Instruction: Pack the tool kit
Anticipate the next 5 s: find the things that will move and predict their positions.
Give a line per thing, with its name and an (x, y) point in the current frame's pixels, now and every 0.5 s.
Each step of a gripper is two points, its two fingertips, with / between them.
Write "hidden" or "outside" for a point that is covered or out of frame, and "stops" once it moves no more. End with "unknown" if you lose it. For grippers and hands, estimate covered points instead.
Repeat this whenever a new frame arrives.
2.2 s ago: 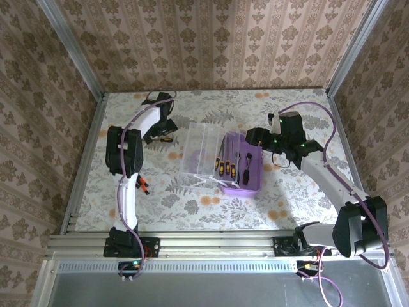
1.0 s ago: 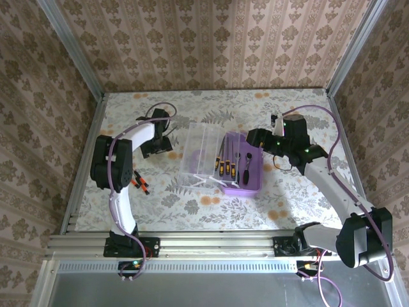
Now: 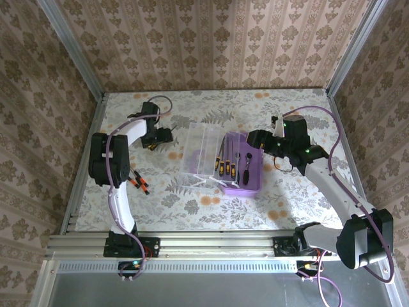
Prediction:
yellow and black handled file: (160, 139) hidden hidden hidden hidden hidden (225, 141) (229, 142) (231, 144) (232, 149) (228, 155)
robot's left gripper: (153, 145)/(169, 141) (155, 150)/(167, 148) (159, 151)/(161, 150) (155, 148)/(157, 147) (161, 153)/(164, 153) (202, 157)/(204, 158) (218, 161)/(220, 162) (220, 163)/(222, 164) (214, 160)/(230, 166) (180, 154)/(201, 157) (172, 159)/(193, 160)
robot's right gripper: (248, 138)/(259, 142) (248, 138)/(259, 143) (248, 137)/(259, 142) (244, 140)/(255, 144) (237, 139)/(246, 144) (235, 132)/(241, 136) (231, 132)/(234, 134) (231, 134)/(232, 134) (232, 135)/(233, 135) (233, 137)/(234, 137) (227, 143)/(227, 143)

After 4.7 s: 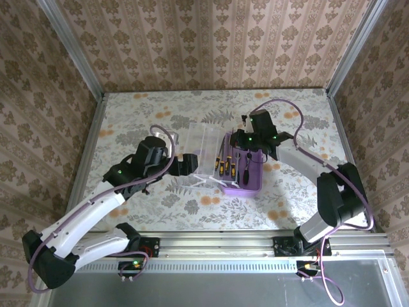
yellow and black handled file: (230, 152) (226, 157) (227, 159) stops
orange and black screwdriver: hidden hidden hidden hidden hidden (132, 180) (132, 180) (132, 180) (132, 180) (129, 179) (126, 174)
robot's left gripper: (174, 157)/(195, 159) (172, 158)/(193, 159) (171, 158)/(192, 159) (171, 159)/(192, 159) (165, 160)/(187, 160) (132, 162)/(155, 153) (118, 180)/(136, 166) (123, 184)/(128, 178) (124, 179)/(128, 174) (124, 181)/(127, 178) (119, 173)/(121, 172)
robot's right gripper: (230, 141)/(230, 141) (224, 143)/(225, 143) (224, 145)/(225, 145) (228, 146)/(229, 147) (225, 144)/(231, 146) (233, 133)/(243, 135) (241, 136)/(252, 139) (241, 134)/(252, 137) stops

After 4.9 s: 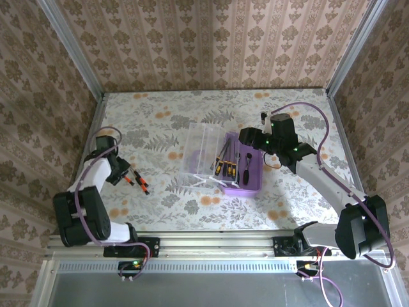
orange and black screwdriver: (125, 177) (131, 161) (176, 154) (181, 154) (183, 154) (185, 154) (203, 144) (208, 147) (206, 152) stops
robot's left gripper: (121, 175)/(123, 174) (127, 158)/(129, 156) (173, 147)/(174, 147) (182, 148)/(183, 147) (182, 149)/(183, 148) (175, 151)/(185, 145) (138, 175)/(153, 164) (141, 181)/(155, 170) (140, 182)/(154, 171) (138, 183)/(154, 172) (135, 185)/(150, 174)
robot's right gripper: (240, 134)/(251, 137) (228, 139)/(237, 140) (191, 156)/(198, 155) (184, 161)/(190, 160) (183, 161)/(186, 161) (184, 162)/(185, 162) (201, 158)/(203, 158) (207, 159)/(209, 160) (201, 160)/(205, 161) (199, 157)/(206, 160) (206, 150)/(215, 151)

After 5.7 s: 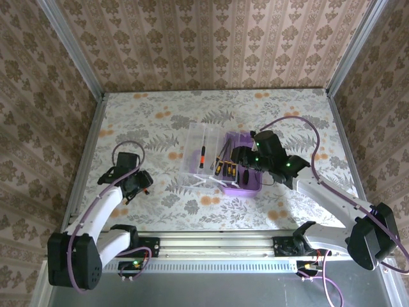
orange and black screwdriver: (141, 185) hidden hidden hidden hidden hidden hidden hidden hidden (202, 155) (204, 155)
robot's left gripper: (137, 187)/(147, 181) (140, 192)/(148, 187) (142, 194)/(148, 190) (141, 196)/(146, 192) (139, 197)/(145, 193) (139, 194)/(142, 192) (137, 178)/(139, 176) (177, 161)/(178, 162) (198, 167)/(199, 168) (199, 167)/(201, 167) (171, 164)/(184, 166)
robot's right gripper: (232, 154)/(240, 156) (231, 155)/(239, 158) (231, 155)/(239, 158) (231, 154)/(239, 157) (231, 154)/(239, 157) (231, 155)/(239, 158) (230, 156)/(238, 158) (215, 149)/(222, 151) (201, 148)/(207, 150) (200, 147)/(202, 147) (207, 144)/(209, 145)

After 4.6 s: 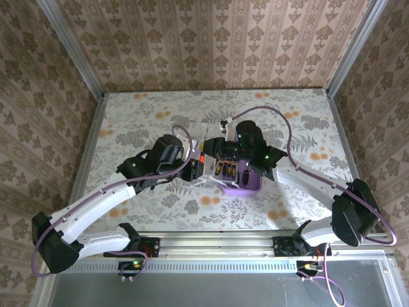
orange and black screwdriver: (202, 155) (205, 154) (207, 153) (209, 154) stops
orange and black screwdriver: hidden hidden (139, 177) (139, 177) (139, 177) hidden (139, 177) (139, 177) (139, 176) (147, 165) (159, 154)
robot's left gripper: (198, 166)/(203, 168) (160, 166)/(173, 167) (149, 178)/(162, 176) (150, 179)/(163, 178) (150, 180)/(164, 178) (134, 182)/(152, 176) (130, 179)/(139, 173) (134, 176)/(141, 172) (137, 175)/(139, 173) (143, 162)/(145, 161) (155, 147)/(156, 146)
robot's right gripper: (200, 147)/(202, 147) (207, 146)/(209, 146) (206, 148)/(208, 149) (204, 147)/(209, 148) (204, 145)/(210, 147) (215, 142)/(222, 143) (229, 154)/(237, 156) (237, 157)/(245, 159) (238, 156)/(246, 158) (232, 156)/(239, 158) (228, 156)/(235, 157)

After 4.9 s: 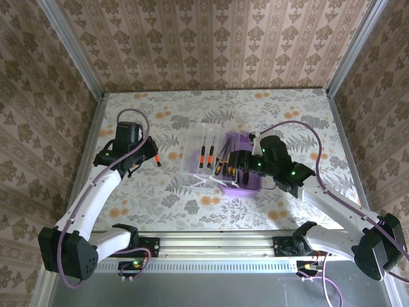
orange and black screwdriver: (155, 153) (174, 154) (189, 154) (190, 155) (192, 155) (201, 150) (210, 146) (209, 146) (207, 151) stops
robot's left gripper: (153, 148)/(154, 147) (175, 147)/(176, 147) (189, 148)/(191, 147) (190, 152)/(191, 151) (178, 153)/(194, 148) (138, 177)/(155, 168) (140, 190)/(157, 180) (142, 188)/(161, 179) (143, 186)/(162, 177) stops
robot's right gripper: (228, 157)/(235, 158) (218, 157)/(225, 157) (194, 169)/(201, 167) (189, 166)/(194, 165) (191, 164)/(193, 164) (204, 160)/(206, 160) (210, 158)/(211, 158) (207, 155)/(208, 156) (204, 157)/(207, 158) (203, 156)/(207, 158) (208, 152)/(213, 154)

